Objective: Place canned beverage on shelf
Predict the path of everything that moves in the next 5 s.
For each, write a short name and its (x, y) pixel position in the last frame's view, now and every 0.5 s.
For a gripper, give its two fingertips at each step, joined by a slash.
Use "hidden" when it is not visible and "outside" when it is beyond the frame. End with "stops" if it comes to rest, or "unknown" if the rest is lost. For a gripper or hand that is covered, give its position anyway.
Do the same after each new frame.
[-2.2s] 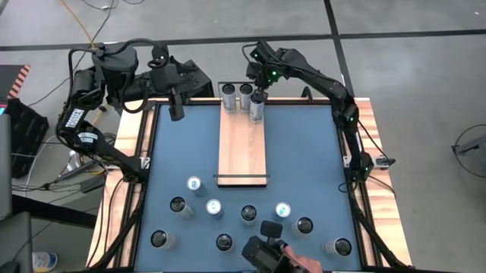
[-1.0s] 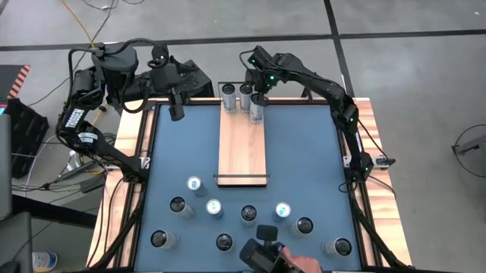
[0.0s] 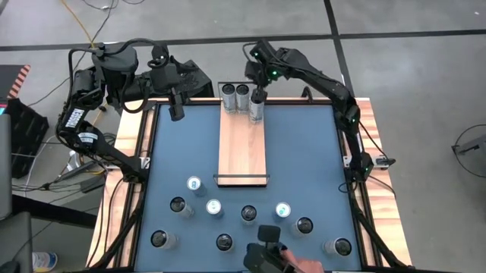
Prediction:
robot's left gripper: (199, 70)/(204, 87) (199, 70)/(204, 87) (198, 74)/(202, 91) (197, 75)/(202, 92) (197, 76)/(201, 93) (197, 76)/(201, 93) (197, 76)/(201, 93) (197, 76)/(202, 93) (197, 76)/(202, 93) (197, 76)/(202, 93) (201, 97)/(202, 113)
robot's right gripper: (252, 82)/(252, 82) (260, 108)/(260, 108) (257, 118)/(257, 118) (255, 108)/(255, 108) (253, 104)/(253, 104) (253, 114)/(253, 114) (256, 109)/(256, 109) (258, 103)/(258, 103) (256, 102)/(256, 102) (253, 102)/(253, 102) (276, 126)/(276, 126)

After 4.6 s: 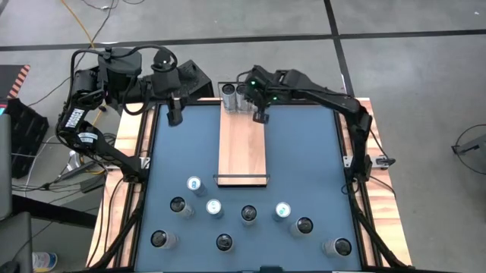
robot's left gripper: (199, 79)/(203, 96) (199, 104)/(199, 121) (195, 138)/(191, 155) (188, 158)/(180, 175) (185, 168)/(176, 185) (183, 174)/(175, 192) (185, 172)/(178, 190) (185, 170)/(179, 189) (185, 169)/(179, 188) (186, 168)/(179, 187) (187, 164)/(181, 183)
robot's right gripper: (255, 102)/(255, 102) (280, 131)/(280, 131) (288, 176)/(288, 174) (259, 210)/(258, 190) (251, 222)/(253, 202) (242, 222)/(249, 205) (246, 218)/(253, 204) (250, 220)/(256, 207) (258, 222)/(260, 209) (268, 209)/(265, 195) (267, 166)/(264, 152)

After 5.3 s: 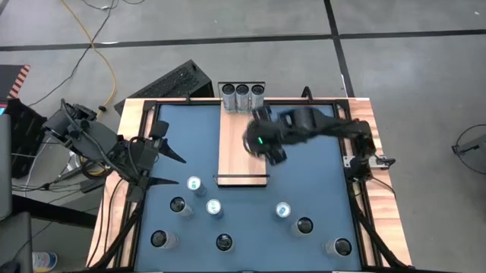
robot's left gripper: (186, 164)/(180, 183) (186, 153)/(180, 172) (192, 139)/(188, 158) (199, 134)/(197, 152) (201, 141)/(197, 160) (201, 141)/(197, 160) (200, 145)/(195, 164) (202, 134)/(198, 153) (219, 103)/(218, 118) (249, 118)/(244, 130) (253, 114)/(249, 125)
robot's right gripper: (260, 141)/(255, 128) (252, 131)/(246, 120) (254, 136)/(247, 127) (255, 136)/(247, 127) (253, 138)/(246, 128) (252, 138)/(245, 127) (252, 139)/(244, 126) (250, 132)/(243, 116) (269, 125)/(269, 103) (290, 134)/(289, 111) (292, 141)/(290, 118)

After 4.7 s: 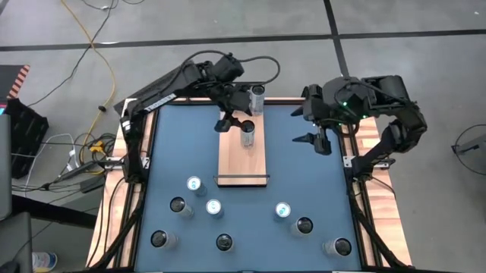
silver can with black top: (248, 134) (248, 134) (248, 134) (248, 134) (248, 134) (248, 134) (248, 134) (247, 133) (244, 128) (241, 123) (237, 122)
robot's left gripper: (252, 116)/(247, 128) (254, 117)/(251, 127) (257, 113)/(252, 129) (255, 119)/(248, 135) (255, 120)/(248, 135) (254, 120)/(246, 135) (253, 122)/(246, 136) (251, 124)/(244, 137) (248, 118)/(248, 129) (239, 111)/(245, 121) (237, 113)/(243, 123)

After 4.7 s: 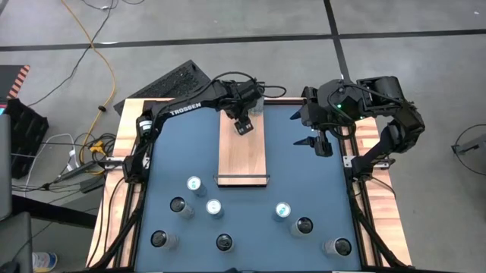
silver can with black top: (240, 121) (235, 124) (230, 127) (227, 114) (226, 108) (226, 111) stops
robot's left gripper: (237, 111)/(243, 122) (236, 109)/(241, 121) (234, 112)/(236, 124) (219, 105)/(224, 117) (215, 104)/(223, 114) (216, 109)/(225, 118) (217, 113)/(225, 121) (213, 108)/(221, 116) (221, 105)/(228, 114) (224, 103)/(230, 113) (226, 105)/(232, 115)
robot's right gripper: (294, 143)/(291, 120) (294, 143)/(291, 120) (293, 143)/(291, 120) (293, 142)/(291, 120) (291, 137)/(290, 115) (288, 124)/(291, 104) (284, 120)/(288, 100) stops

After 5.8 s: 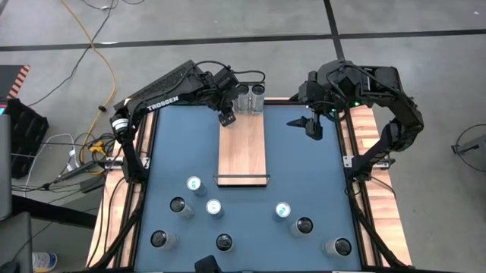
robot's left gripper: (224, 103)/(230, 113) (226, 105)/(231, 115) (224, 103)/(230, 117) (221, 101)/(227, 116) (211, 95)/(217, 111) (201, 120)/(202, 141) (185, 156)/(188, 178) (175, 183)/(175, 204) (179, 193)/(175, 214) (182, 198)/(176, 217) (186, 197)/(181, 215)
robot's right gripper: (287, 123)/(289, 102) (287, 123)/(289, 102) (287, 123)/(289, 102) (287, 123)/(289, 102) (289, 125)/(291, 104) (289, 143)/(290, 123) (279, 158)/(278, 138) (280, 161)/(277, 141) (279, 157)/(276, 137) stops

